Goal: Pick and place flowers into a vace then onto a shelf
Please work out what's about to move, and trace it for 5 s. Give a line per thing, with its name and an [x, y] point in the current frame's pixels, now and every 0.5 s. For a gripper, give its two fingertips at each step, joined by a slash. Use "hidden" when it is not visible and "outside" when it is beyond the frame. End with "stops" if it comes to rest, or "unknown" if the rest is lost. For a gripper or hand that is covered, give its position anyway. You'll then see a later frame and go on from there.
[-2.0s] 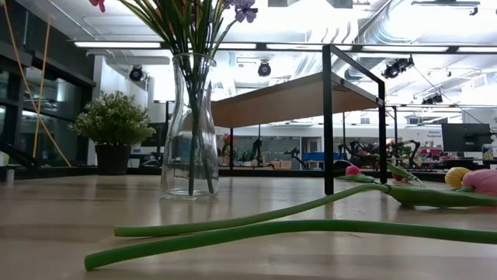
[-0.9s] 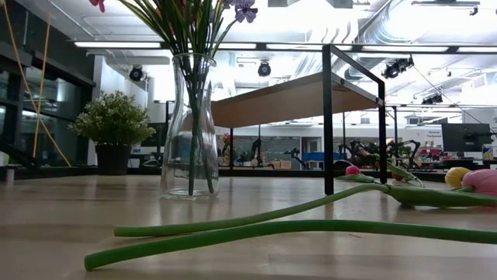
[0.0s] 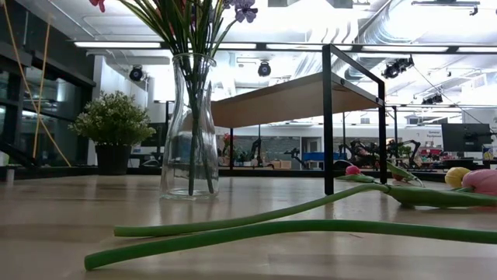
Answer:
flower sprig with grassy leaves: hidden hidden [211, 9] [209, 15] [207, 24] [205, 29] [202, 33] [199, 37] [197, 40] [195, 43] [193, 51]

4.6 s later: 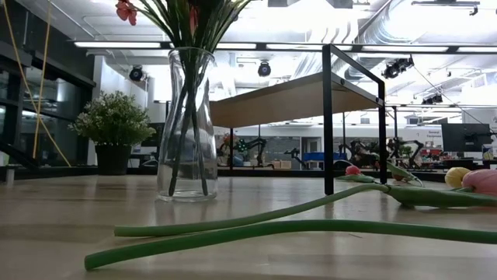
flower sprig with grassy leaves: [195, 44] [193, 52] stops
right gripper: outside outside outside outside outside outside outside [373, 23]/[392, 28] [372, 49]/[389, 50] [370, 69]/[385, 75] [362, 104]/[381, 112]

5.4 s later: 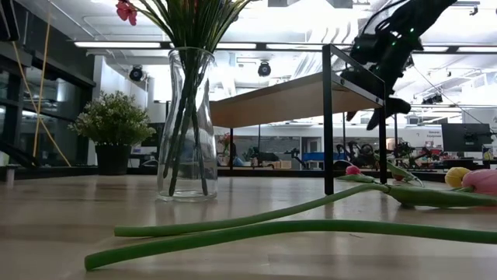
bright pink tulip: [362, 175] [362, 175] [362, 175] [362, 175] [362, 175] [362, 175] [362, 175] [363, 175] [365, 176] [362, 177] [361, 147]
right gripper: [348, 121]/[368, 129] [346, 147]/[368, 153] [347, 159]/[371, 163] [346, 163]/[371, 167] [345, 165]/[371, 168] [345, 164]/[371, 168] [345, 167]/[372, 169] [349, 178]/[373, 175] [351, 180]/[367, 177] [353, 180]/[360, 179] [352, 146]/[359, 145]

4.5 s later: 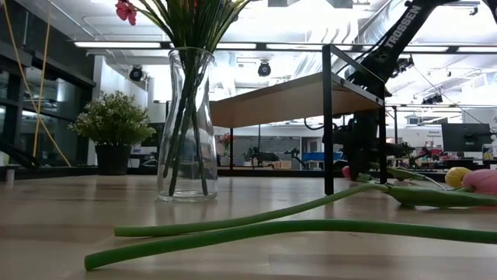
bright pink tulip: [362, 177] [361, 147] [360, 117] [360, 90] [361, 59] [359, 25] hidden hidden hidden hidden hidden
right gripper: [353, 180]/[360, 179] [352, 146]/[359, 145] [352, 112]/[357, 111] [353, 79]/[358, 78] [358, 47]/[362, 46] [364, 13]/[368, 12] outside outside outside outside outside

